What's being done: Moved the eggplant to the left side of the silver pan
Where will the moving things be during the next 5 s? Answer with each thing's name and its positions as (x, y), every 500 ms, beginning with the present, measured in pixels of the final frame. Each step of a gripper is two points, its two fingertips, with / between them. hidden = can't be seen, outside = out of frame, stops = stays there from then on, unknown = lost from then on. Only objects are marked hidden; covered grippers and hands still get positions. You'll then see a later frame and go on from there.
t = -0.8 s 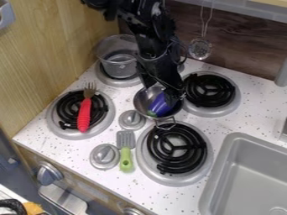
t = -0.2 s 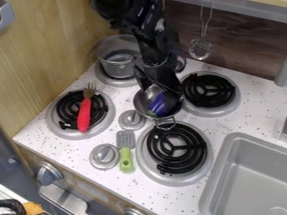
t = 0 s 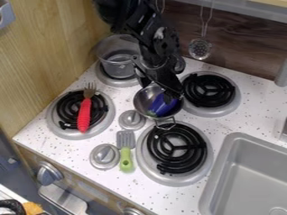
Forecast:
purple toy eggplant: (162, 105) (162, 105) (162, 105) (162, 105) (161, 105) (160, 105) (160, 103) (157, 99) (140, 90) (122, 80) (119, 85)
black robot gripper: (144, 86)/(167, 102) (149, 92)/(173, 106) (150, 95)/(174, 110) (148, 99)/(171, 114) (148, 101)/(170, 114) (148, 103)/(169, 114) (151, 99)/(170, 109) (149, 94)/(168, 102) (131, 87)/(150, 96) (113, 80)/(131, 89) (110, 84)/(128, 94)

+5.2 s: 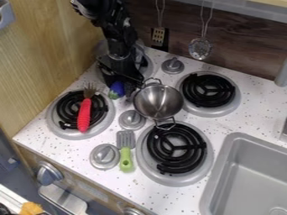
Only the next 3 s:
purple toy eggplant: (119, 88) (119, 91) (120, 93) (120, 95) (123, 95) (128, 94) (132, 93)
black robot gripper: (110, 87)/(128, 97) (110, 90)/(128, 100) (106, 90)/(127, 101) (103, 91)/(126, 102) (108, 91)/(134, 102) (117, 91)/(144, 102) (125, 91)/(154, 102)

